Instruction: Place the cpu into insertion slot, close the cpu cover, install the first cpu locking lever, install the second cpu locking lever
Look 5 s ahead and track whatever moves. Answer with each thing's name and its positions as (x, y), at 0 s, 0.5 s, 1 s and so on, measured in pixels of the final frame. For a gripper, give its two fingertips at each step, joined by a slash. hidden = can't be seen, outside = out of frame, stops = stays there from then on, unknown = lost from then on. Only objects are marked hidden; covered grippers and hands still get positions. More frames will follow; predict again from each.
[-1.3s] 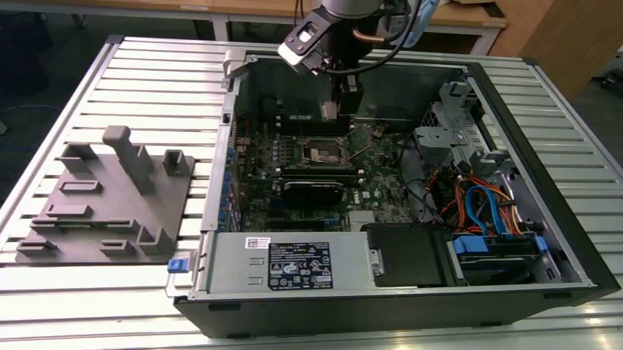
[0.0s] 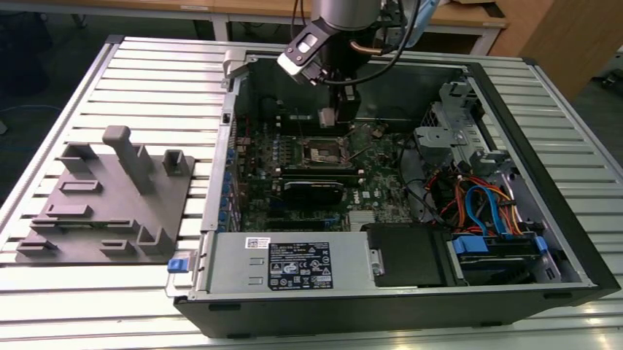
silver square CPU: (329, 118) (329, 118) (329, 119) (328, 120) (328, 120) (328, 123) (327, 127) (327, 130) (326, 134) (325, 136) (323, 139)
gripper: (337, 135)/(333, 116) (336, 137)/(333, 118) (336, 137)/(333, 118) (336, 137)/(333, 118) (336, 137)/(333, 118) (336, 140)/(332, 121) (335, 143)/(332, 124) (334, 146)/(331, 128) (333, 150)/(330, 131) (331, 152)/(328, 134) (330, 155)/(327, 137)

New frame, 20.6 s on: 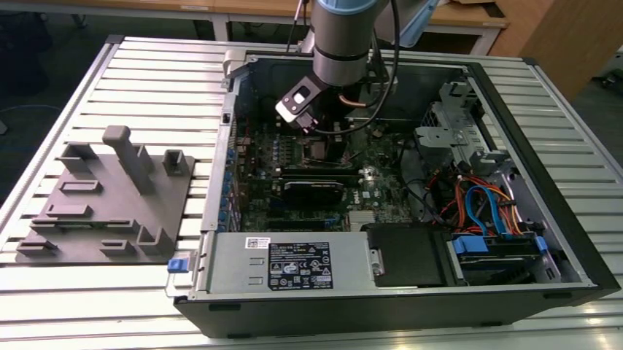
gripper: (327, 165)/(325, 144) (327, 164)/(325, 143) (328, 163)/(325, 142) (328, 162)/(325, 141) (328, 161)/(325, 141) (328, 161)/(325, 141) (327, 159)/(325, 144) (327, 155)/(326, 149) stops

